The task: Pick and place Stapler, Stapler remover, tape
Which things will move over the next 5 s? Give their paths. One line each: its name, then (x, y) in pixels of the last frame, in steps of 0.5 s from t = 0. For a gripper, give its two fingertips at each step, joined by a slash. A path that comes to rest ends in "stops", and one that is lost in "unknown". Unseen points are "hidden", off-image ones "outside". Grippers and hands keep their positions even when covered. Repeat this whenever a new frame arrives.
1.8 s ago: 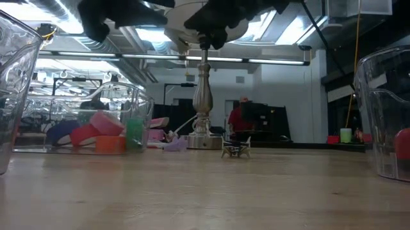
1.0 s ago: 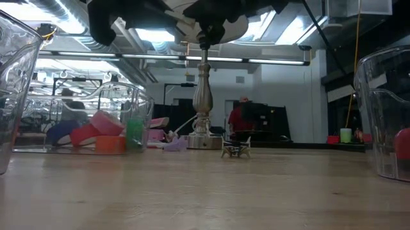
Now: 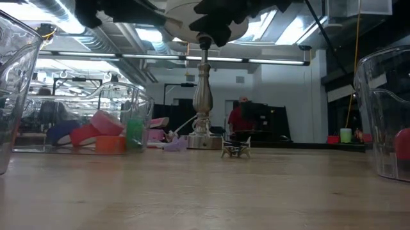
robot's left gripper: (162, 21)/(161, 22) (132, 1)/(130, 0) outside outside outside outside outside outside (7, 57)/outside (88, 50)/(80, 47) (126, 32)/(123, 30)
robot's right gripper: (194, 11)/(190, 27) (198, 20)/(194, 35) (198, 20)/(195, 36) (198, 35)/(195, 50) (198, 36)/(196, 51) (199, 36)/(196, 52) (201, 39)/(198, 54) (200, 38)/(198, 54) (198, 35)/(196, 52) (196, 45)/(194, 55) (194, 58)/(195, 64)

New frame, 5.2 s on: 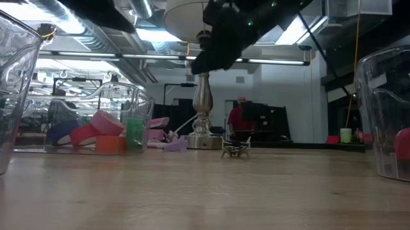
small purple stapler: (176, 145) (176, 145) (176, 145) (176, 145) (176, 145) (176, 145) (176, 145) (175, 145) (175, 142) (173, 134) (170, 114)
robot's left gripper: (133, 31)/(132, 30) (139, 43)/(138, 42) (142, 38)/(141, 37) (142, 37)/(142, 37) (142, 37)/(142, 38) (142, 37)/(142, 37) (142, 37)/(142, 37) (142, 37)/(142, 37) (142, 37)/(142, 37) (140, 37)/(141, 38) (138, 42)/(137, 44)
robot's right gripper: (192, 67)/(193, 73) (184, 98)/(183, 97) (178, 122)/(178, 118) (178, 129)/(178, 126) (178, 141)/(178, 137) (174, 136)/(174, 133) (176, 138)/(177, 135) (181, 143)/(181, 140) (180, 140)/(180, 139) (179, 128)/(179, 128) (178, 109)/(178, 109)

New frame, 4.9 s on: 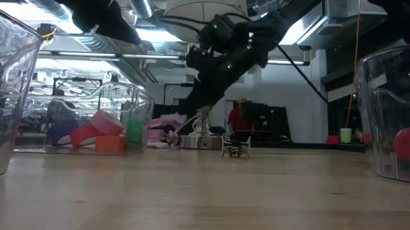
small purple stapler: (173, 120) (158, 88) (152, 79) (148, 70) (144, 64) (141, 59) (137, 54) (125, 36) (76, 11) hidden hidden
robot's left gripper: (139, 40)/(138, 42) (136, 54)/(131, 58) (150, 54)/(144, 60) (143, 34)/(136, 36) (136, 54)/(128, 59) (139, 58)/(138, 59) (140, 56)/(138, 57) (127, 44)/(126, 43) (83, 10)/(79, 5) outside outside
robot's right gripper: (179, 113)/(179, 113) (164, 80)/(164, 80) (155, 59)/(155, 59) (158, 65)/(158, 65) (148, 49)/(148, 49) (145, 45)/(145, 45) (145, 41)/(145, 45) (145, 38)/(145, 47) (148, 45)/(147, 52) (149, 47)/(148, 53) (150, 49)/(149, 56)

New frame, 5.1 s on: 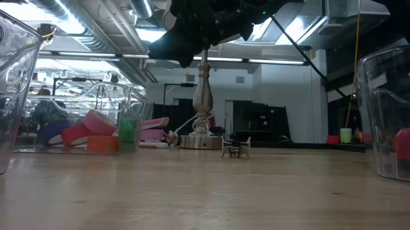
robot's left gripper: outside outside outside outside outside (6, 47)/outside (56, 37)/(37, 28) (92, 21)/(87, 18) (95, 3)/(91, 0) (94, 5)/outside outside
robot's right gripper: (150, 49)/(149, 56) (150, 49)/(149, 56) (150, 49)/(149, 56) (150, 49)/(149, 56) (150, 50)/(150, 58) (159, 56)/(158, 65) (174, 67)/(172, 78) (185, 75)/(182, 85) (186, 75)/(183, 85) (185, 79)/(182, 87) (194, 84)/(192, 93)

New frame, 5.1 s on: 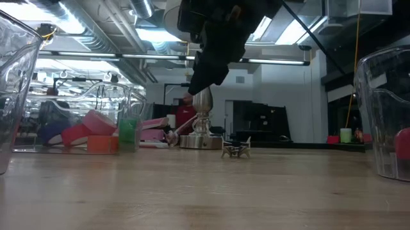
cream staple remover: (236, 148) (236, 148) (236, 148) (239, 148) (253, 148) (265, 148) (265, 148) (265, 148) (267, 148) (275, 147) (275, 147)
robot's left gripper: outside (96, 16)/(95, 16) (111, 37)/(111, 37) (113, 39)/(113, 38) (114, 42)/(114, 42) (114, 42)/(114, 42) (114, 42)/(114, 42) (114, 44)/(113, 44) (113, 47)/(113, 47) stops
robot's right gripper: (194, 84)/(191, 93) (224, 106)/(219, 111) (221, 120)/(213, 119) (225, 133)/(216, 133) (227, 154)/(221, 153) (213, 133)/(211, 134) (253, 81)/(253, 82) (241, 107)/(240, 108) (273, 139)/(268, 140) (272, 134)/(267, 134) (290, 129)/(280, 127)

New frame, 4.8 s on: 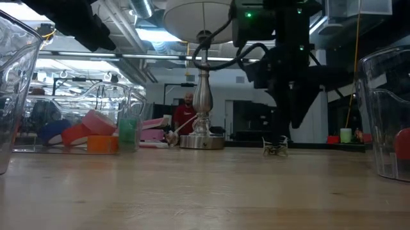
cream staple remover: (275, 147) (275, 147) (275, 147) (270, 146) (252, 143) (223, 125) (179, 84) (142, 49) (133, 33) (129, 20) (129, 24)
robot's left gripper: (113, 47)/(113, 47) (115, 48)/(115, 48) (117, 50)/(117, 50) (118, 50)/(118, 50) (118, 50)/(118, 50) (118, 50)/(118, 50) (118, 51)/(117, 50) (126, 43)/(122, 42) (129, 41)/(126, 40) (130, 37)/(129, 31) (126, 36)/(123, 30)
robot's right gripper: (295, 129)/(286, 127) (290, 129)/(279, 127) (294, 140)/(280, 140) (285, 147)/(274, 146) (267, 147)/(266, 147) (218, 123)/(218, 123) (177, 81)/(177, 81) (149, 42)/(149, 42) (142, 30)/(142, 30) (137, 17)/(137, 17) (142, 30)/(142, 30)

